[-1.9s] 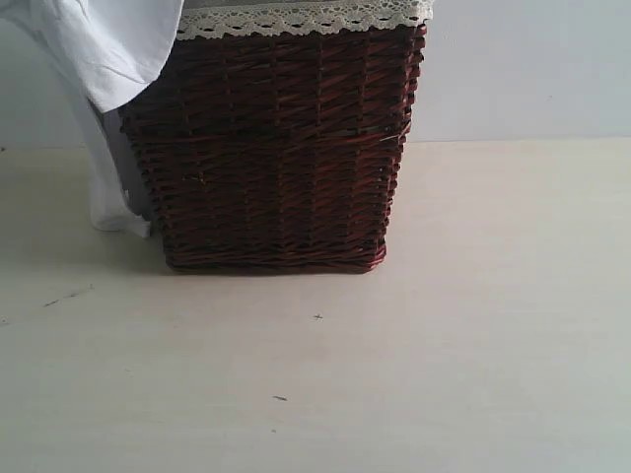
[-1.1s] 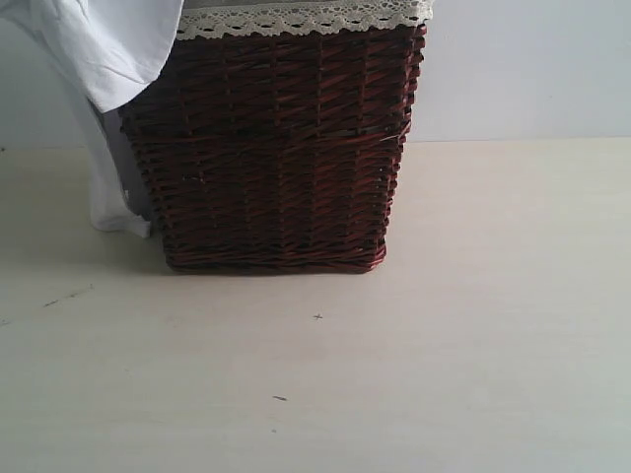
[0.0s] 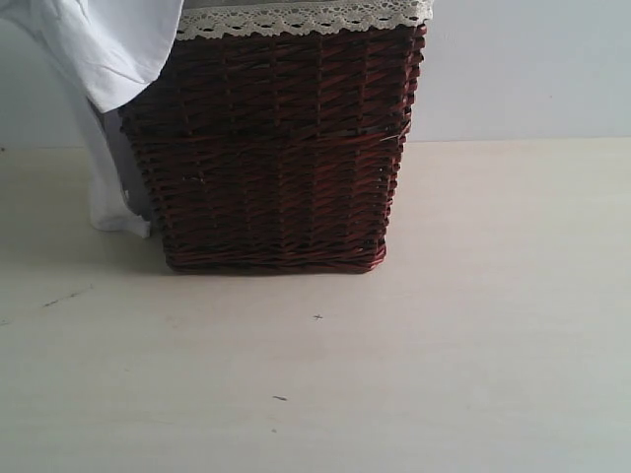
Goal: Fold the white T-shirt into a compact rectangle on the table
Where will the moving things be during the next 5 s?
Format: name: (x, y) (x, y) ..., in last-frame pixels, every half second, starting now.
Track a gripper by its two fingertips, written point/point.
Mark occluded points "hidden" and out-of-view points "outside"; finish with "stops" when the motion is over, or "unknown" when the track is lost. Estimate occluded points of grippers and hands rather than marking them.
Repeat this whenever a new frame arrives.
white T-shirt with red lettering: (104, 69) (104, 69) (104, 69) (104, 69) (109, 68) (26, 100) (60, 191) (72, 232) (77, 238) (80, 222) (83, 206)
robot's left gripper: outside outside outside (43, 80)/(83, 37) (151, 76)/(178, 36) outside stops
robot's right gripper: outside outside outside outside outside outside outside (455, 309)/(455, 308) (304, 341)/(305, 341) (65, 296)/(71, 288) outside

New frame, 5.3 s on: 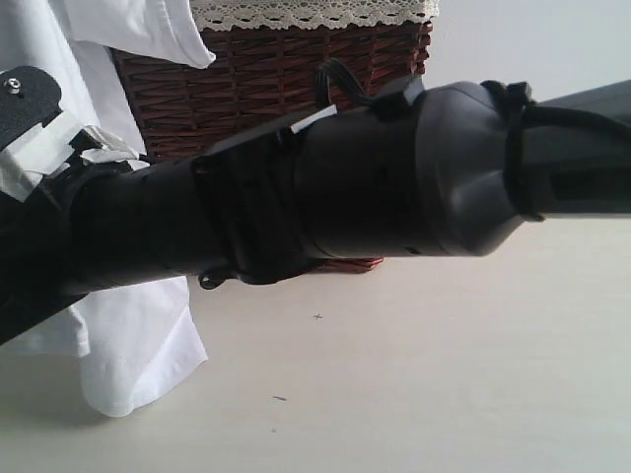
white T-shirt with red lettering: (87, 197) (84, 197) (84, 196) (85, 192) (108, 182) (216, 129) (321, 76) (375, 84) (409, 168) (490, 309) (483, 302)
robot's right gripper: outside (57, 378)/(87, 340) (58, 369)/(101, 320) (60, 312)/(89, 286) (109, 288)/(111, 286) (478, 10)/(481, 7) outside stops

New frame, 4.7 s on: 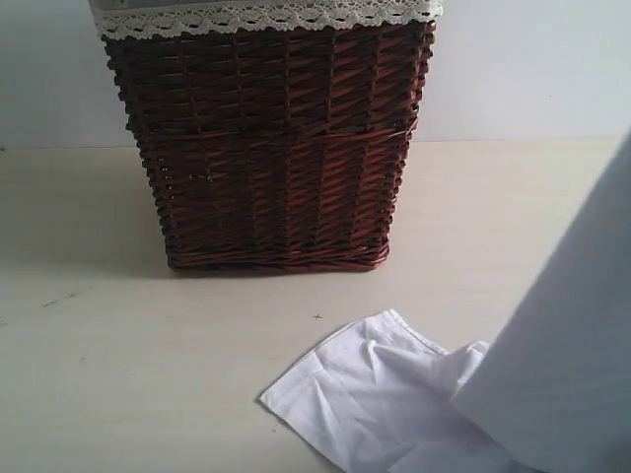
white T-shirt with red lettering: (527, 370) (454, 256) (380, 266) (386, 260) (385, 259) (375, 266) (364, 273) (356, 288) (349, 308) (345, 340) (361, 387)
robot's left gripper: outside outside (151, 387)/(166, 412) (305, 415)/outside outside outside outside outside stops

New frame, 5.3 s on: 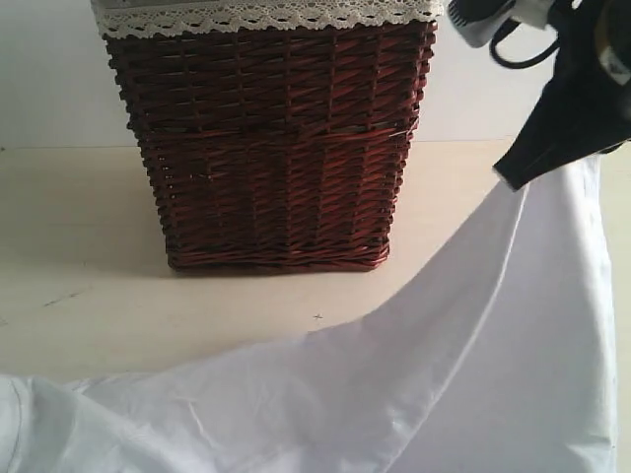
white T-shirt with red lettering: (385, 414) (335, 429) (335, 429) (335, 429) (334, 431) (312, 412) (275, 381) (266, 384) (266, 384) (278, 380) (302, 376)
robot's left gripper: outside outside outside outside outside outside (72, 116)/(76, 121) (30, 114)/(62, 139) (98, 309)/(100, 313) (117, 352)/(118, 355) (115, 403)/(117, 406)
robot's right gripper: (574, 127)/(604, 101) (581, 102)/outside (586, 83)/outside (580, 82)/outside (579, 83)/outside (574, 90)/outside (554, 118)/outside (502, 183)/(539, 149) (463, 293)/(463, 292) (459, 333)/(459, 333) (548, 307)/(548, 306)

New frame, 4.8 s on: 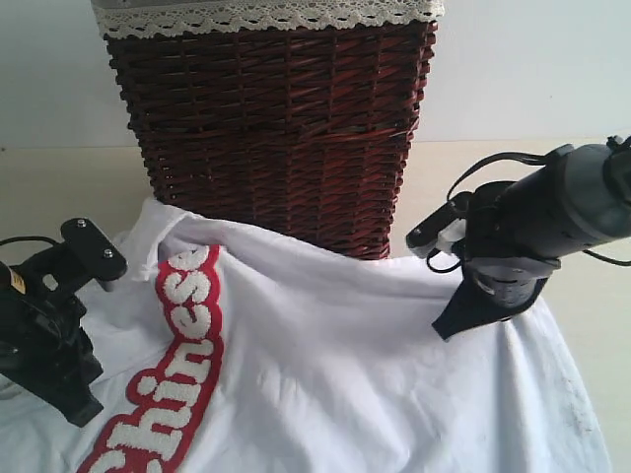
white T-shirt with red lettering: (296, 374) (311, 379) stops
robot's left gripper: (121, 364)/(122, 367) (115, 395)/(117, 398) (80, 360)/(79, 378) (109, 313)/(94, 374) (118, 288)/(96, 379) (94, 335)/(56, 435) (108, 327)/(93, 386) (66, 380)/(62, 406) (41, 343)/(11, 412) (95, 330)/(57, 411) (113, 340)/(81, 412)
robot's right gripper: (507, 312)/(507, 311) (549, 286)/(549, 286) (468, 302)/(468, 302) (527, 331)/(543, 298) (505, 329)/(530, 281) (477, 330)/(506, 287) (468, 323)/(498, 280) (457, 320)/(488, 278) (432, 316)/(463, 277) (435, 330)/(460, 286) (435, 330)/(460, 286)

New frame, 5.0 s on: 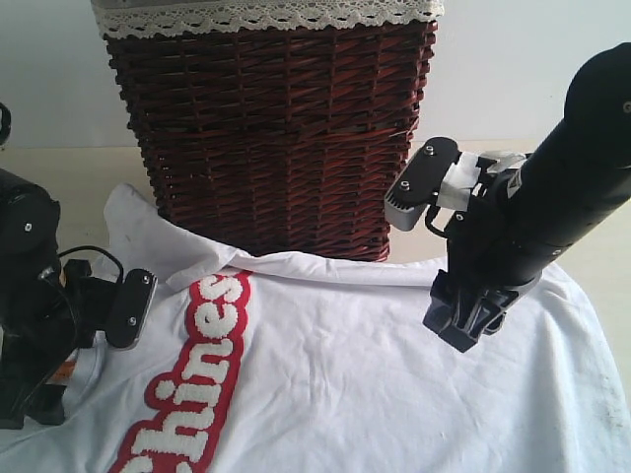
white T-shirt with red lettering: (311, 379) (306, 382) (306, 382) (304, 382) (296, 372) (256, 296) (281, 324) (294, 397) (296, 400) (292, 393) (291, 392)
robot's left gripper: (113, 340)/(81, 412) (86, 394)/(83, 400) (87, 395)/(85, 401) (88, 396)/(86, 402) (81, 340)/(79, 347) outside outside outside outside (36, 279)/(39, 293) outside/(15, 249)
robot's right gripper: (435, 330)/(460, 286) (533, 406)/(534, 348) (549, 433)/(548, 374) (546, 406)/(546, 403) (542, 304)/(542, 301) (623, 184)/(624, 181) outside outside outside (552, 303)/(567, 288) (512, 288)/(565, 252)

